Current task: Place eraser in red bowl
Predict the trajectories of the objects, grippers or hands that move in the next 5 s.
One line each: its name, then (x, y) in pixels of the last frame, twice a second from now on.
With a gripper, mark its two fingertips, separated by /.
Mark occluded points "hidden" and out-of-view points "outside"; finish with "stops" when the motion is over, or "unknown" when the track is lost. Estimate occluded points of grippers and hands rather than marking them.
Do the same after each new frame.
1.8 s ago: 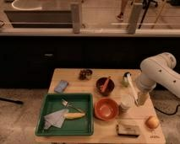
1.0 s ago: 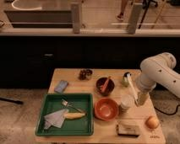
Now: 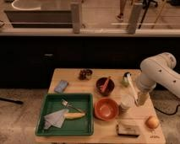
robot's right gripper: (140, 107)/(135, 86) (140, 107)/(135, 86) (140, 107)/(135, 86) (140, 107)/(135, 86) (140, 107)/(135, 86) (140, 107)/(135, 86) (140, 107)/(135, 86) (139, 108)/(134, 88) (136, 113)/(131, 92) (135, 121)/(131, 98) (134, 127)/(130, 103)

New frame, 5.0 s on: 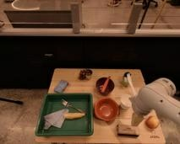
robot's right gripper: (134, 127)/(130, 103) (133, 131)/(129, 108) (132, 137)/(128, 112) (133, 142)/(129, 117) outside/(132, 121) outside/(135, 122) outside/(133, 121) outside/(129, 123) outside/(128, 125) (129, 138)/(128, 133) (130, 135)/(130, 134)

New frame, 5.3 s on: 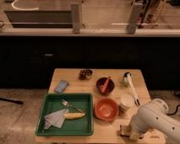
whiteboard eraser: (131, 132) (133, 127) (133, 120) (130, 113) (126, 109) (122, 107) (118, 105) (114, 105) (112, 105) stops
robot's right gripper: (132, 134)/(131, 132) (133, 129)/(133, 127) (132, 120)/(132, 119) (129, 115)/(129, 113) (124, 111)/(124, 109) (119, 108)/(119, 107) (117, 107)/(116, 105) (113, 106)/(112, 105) (111, 108)/(111, 106) (111, 109)/(111, 107) (111, 112)/(110, 104)

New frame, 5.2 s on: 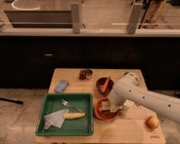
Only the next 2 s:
whiteboard eraser: (112, 106) (110, 105) (108, 107) stops
robot's right gripper: (112, 114)/(109, 101) (113, 117)/(109, 97) stops

